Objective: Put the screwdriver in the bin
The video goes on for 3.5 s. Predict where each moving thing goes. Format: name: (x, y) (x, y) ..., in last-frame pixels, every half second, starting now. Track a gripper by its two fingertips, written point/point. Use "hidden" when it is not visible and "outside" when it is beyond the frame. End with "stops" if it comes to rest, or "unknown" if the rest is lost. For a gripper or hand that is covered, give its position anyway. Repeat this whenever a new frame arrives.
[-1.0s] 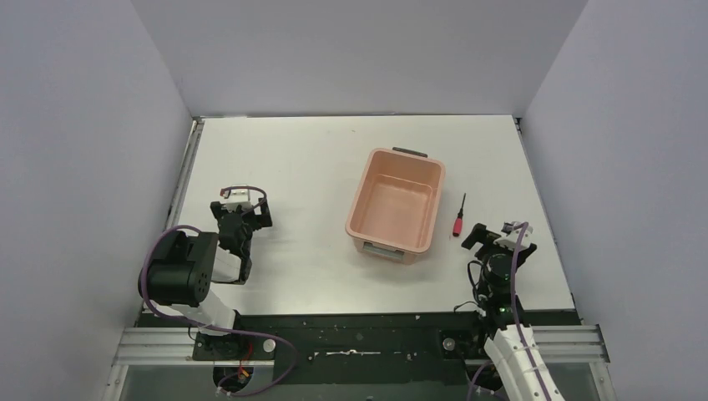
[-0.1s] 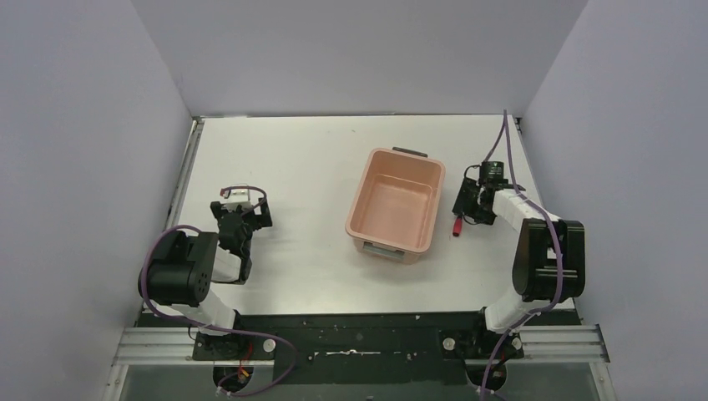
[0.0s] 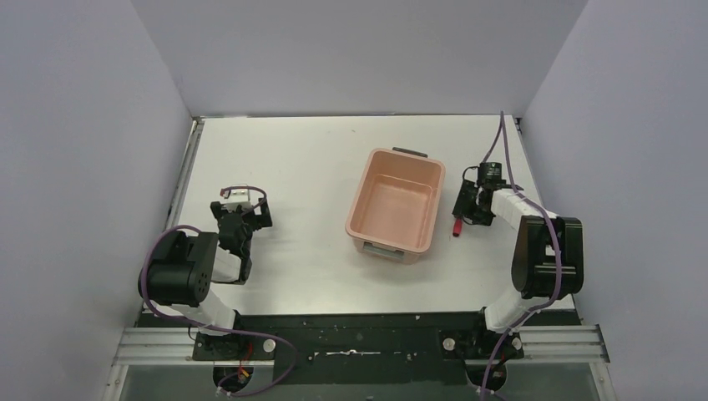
red-handled screwdriver: (459, 217) (476, 181) (449, 149) (414, 193) (395, 222) stops
right gripper: (456, 213)/(466, 216) (471, 178)/(481, 181) (443, 146)/(453, 149) (408, 192)/(419, 193) (389, 221)/(401, 221) (378, 194)/(421, 194) (433, 185)/(496, 177) (449, 229)/(505, 235)

